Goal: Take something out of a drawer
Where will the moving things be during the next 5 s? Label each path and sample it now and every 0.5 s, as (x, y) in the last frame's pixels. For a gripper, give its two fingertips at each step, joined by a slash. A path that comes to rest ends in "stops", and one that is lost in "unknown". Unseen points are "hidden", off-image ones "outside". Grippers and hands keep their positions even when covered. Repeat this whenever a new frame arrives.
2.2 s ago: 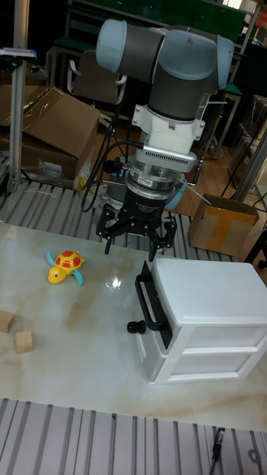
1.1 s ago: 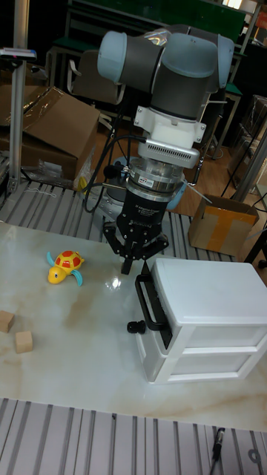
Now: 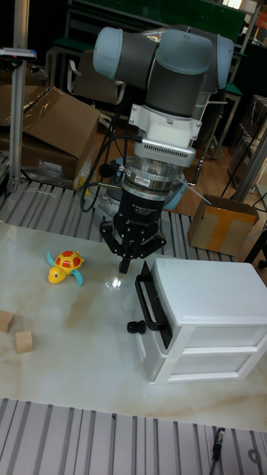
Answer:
black two-finger gripper: (121, 273)/(125, 273) (120, 272)/(124, 273) (119, 271)/(123, 272) (118, 271)/(121, 272) (116, 272)/(119, 273) (113, 273)/(117, 274) (111, 274)/(115, 275) (109, 273)/(112, 274) (106, 272)/(110, 273) (108, 270)/(112, 271) (111, 268)/(115, 269)

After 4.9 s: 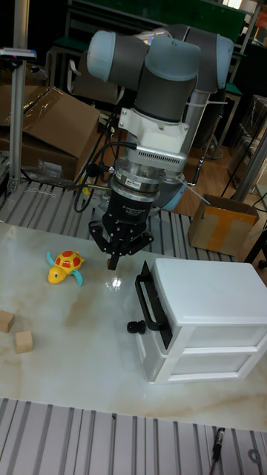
black two-finger gripper: (110, 269)/(113, 270) (116, 267)/(122, 268) (121, 266)/(129, 267) (123, 272)/(134, 272) (127, 279)/(139, 278) (131, 287)/(145, 286) (130, 285)/(146, 284) (128, 282)/(148, 281) (126, 283)/(148, 283) (123, 287)/(146, 287) (125, 292)/(147, 292)

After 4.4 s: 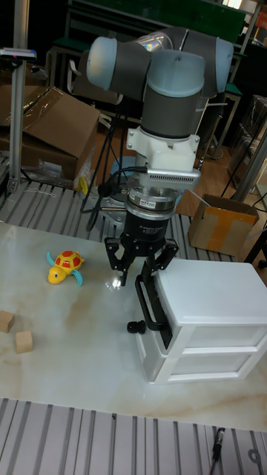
white drawer with black handle: (198, 307) (198, 307) (198, 307) (197, 307) (196, 307) (193, 307) (191, 307) (191, 307) (191, 307) (190, 307) (187, 307)
black two-finger gripper: (123, 286)/(146, 286) (124, 291)/(147, 291) (126, 297)/(148, 297) (124, 298)/(146, 298) (122, 298)/(143, 298) (120, 297)/(141, 297) (119, 296)/(139, 296) (119, 297)/(139, 296) (118, 298)/(138, 297) (116, 298)/(136, 297) (113, 297)/(133, 296)

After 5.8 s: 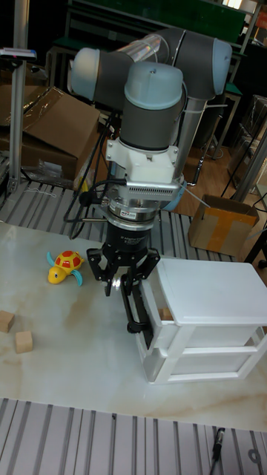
white drawer with black handle: (184, 307) (180, 307) (177, 306) (175, 306) (175, 306) (175, 306) (172, 306) (170, 306) (168, 306) stops
black two-finger gripper: (108, 296)/(128, 295) (109, 288)/(129, 287) (111, 279)/(130, 279) (114, 278)/(133, 278) (120, 284)/(141, 283) (126, 289)/(149, 288) (121, 291)/(144, 290) (117, 291)/(139, 290) (120, 291)/(142, 290) (122, 292)/(145, 290) (122, 291)/(144, 290)

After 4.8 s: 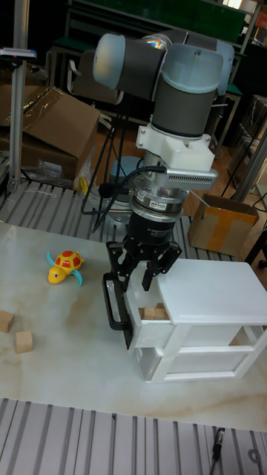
white drawer with black handle: (166, 306) (166, 306) (166, 306) (166, 306) (166, 306) (166, 306) (166, 306) (165, 306) (164, 306) (159, 305) (155, 305)
black two-finger gripper: (124, 292)/(146, 291) (119, 291)/(141, 290) (119, 291)/(139, 290) (121, 291)/(139, 291) (130, 288)/(140, 288) (139, 284)/(142, 284) (137, 288)/(141, 288) (136, 293)/(139, 293) (134, 297)/(138, 297) (134, 289)/(138, 289) (134, 282)/(138, 282)

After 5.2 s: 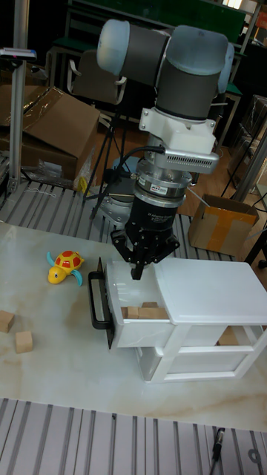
white drawer with black handle: (153, 305) (151, 305) (150, 304) (148, 304) (144, 304) (140, 304) stops
black two-finger gripper: (134, 279)/(138, 279) (128, 287)/(131, 287) (121, 294)/(125, 294) (118, 295)/(123, 294) (118, 285)/(130, 284) (119, 276)/(137, 274) (123, 272)/(144, 270) (129, 272)/(150, 269) (130, 270)/(150, 267) (126, 267)/(146, 264) (122, 263)/(142, 261)

